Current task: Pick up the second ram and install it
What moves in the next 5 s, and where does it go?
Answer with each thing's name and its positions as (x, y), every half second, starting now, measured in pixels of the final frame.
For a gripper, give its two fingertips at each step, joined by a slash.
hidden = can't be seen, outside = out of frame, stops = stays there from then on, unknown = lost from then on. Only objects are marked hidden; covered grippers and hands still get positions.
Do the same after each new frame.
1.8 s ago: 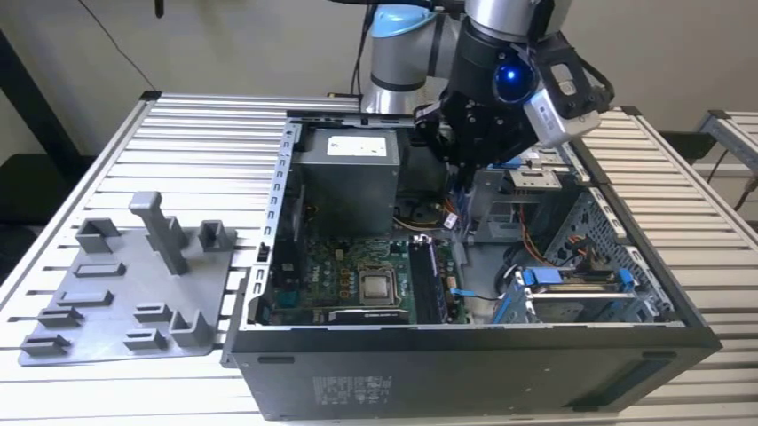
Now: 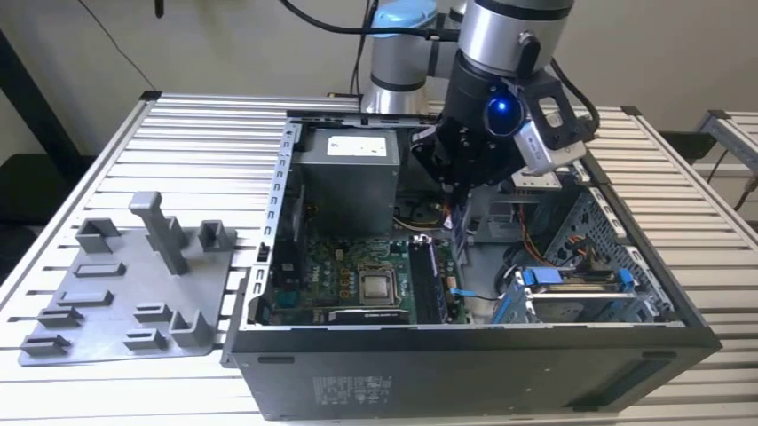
RAM stick: (457, 237) (457, 239) (456, 242) (454, 244) (453, 248) (451, 251) (450, 253) (447, 254) (442, 255) stops
gripper: (457, 201)/(454, 200) (456, 203)/(453, 203) (455, 206)/(452, 206) (454, 210)/(451, 209) (453, 214)/(450, 214) (452, 218)/(449, 218) (449, 221)/(446, 221) (446, 223)/(443, 223) (441, 226)/(438, 226) stops

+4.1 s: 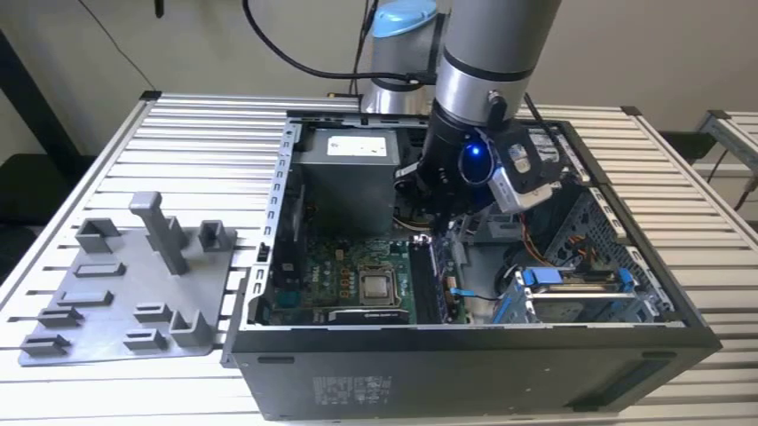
RAM stick: (441, 256) (439, 257) (438, 259) (437, 261) (436, 264) (435, 267) (434, 269) (434, 272) (432, 275) stops
gripper: (440, 227)/(437, 227) (438, 230)/(435, 230) (438, 230)/(435, 230) (437, 234)/(434, 234) (436, 241)/(433, 241) (435, 246)/(432, 246) (433, 251)/(430, 250) (430, 254)/(427, 254) (429, 260)/(426, 260) (428, 265)/(425, 265) (427, 267)/(424, 267)

